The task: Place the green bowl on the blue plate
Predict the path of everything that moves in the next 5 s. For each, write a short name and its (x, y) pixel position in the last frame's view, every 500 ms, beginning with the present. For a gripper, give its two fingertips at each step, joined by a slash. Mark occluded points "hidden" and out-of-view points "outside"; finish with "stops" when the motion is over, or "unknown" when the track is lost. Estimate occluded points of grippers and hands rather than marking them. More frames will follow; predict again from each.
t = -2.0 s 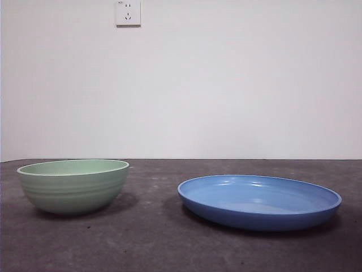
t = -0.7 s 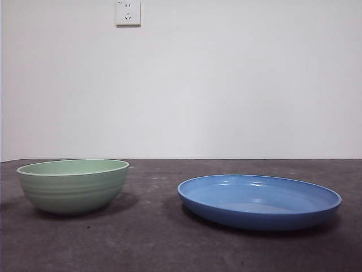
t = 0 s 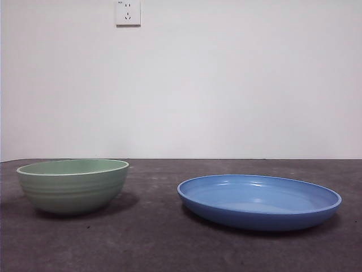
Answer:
green bowl: (73, 186) (73, 186) (73, 186) (73, 186) (73, 186) (73, 186) (73, 186) (73, 186) (92, 172) (145, 138) (207, 133)
left gripper: outside outside outside outside (23, 67)/(62, 32) (10, 128)/(67, 111) (11, 182)/(68, 169) (23, 191)/(49, 184) (54, 173)/(59, 171) (108, 136)/(113, 135) (167, 130)/(172, 129)

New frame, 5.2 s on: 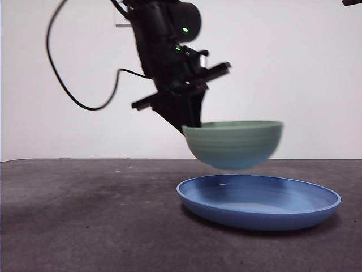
green bowl: (233, 144) (256, 184) stops
left gripper: (191, 142)/(197, 140) (210, 179)/(217, 177) (205, 161)/(229, 159) (184, 96)/(225, 78) outside outside outside outside outside outside outside
right gripper: (342, 1)/(344, 5) (342, 1)/(344, 5) (342, 1)/(344, 5) (342, 1)/(344, 5) (342, 1)/(344, 5) (342, 1)/(344, 5) (343, 2)/(346, 6) (330, 13)/(354, 29) (310, 62)/(356, 92) (300, 138)/(344, 169) (303, 181)/(324, 193)

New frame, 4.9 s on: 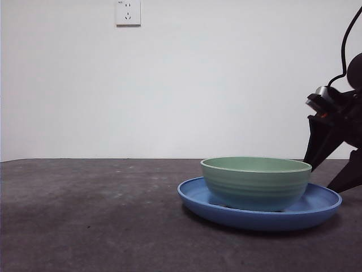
green bowl: (256, 184) (253, 177) (216, 152) (163, 143) (156, 175) (157, 181) stops
blue plate: (259, 202) (256, 196) (220, 172) (164, 162) (157, 195) (158, 199) stops
right gripper: (301, 177)/(326, 190) (305, 192)/(312, 195) (271, 165)/(277, 168) (220, 157)/(226, 159) (215, 187)/(221, 189) (219, 127)/(255, 142) (272, 5)/(305, 18) outside outside outside outside

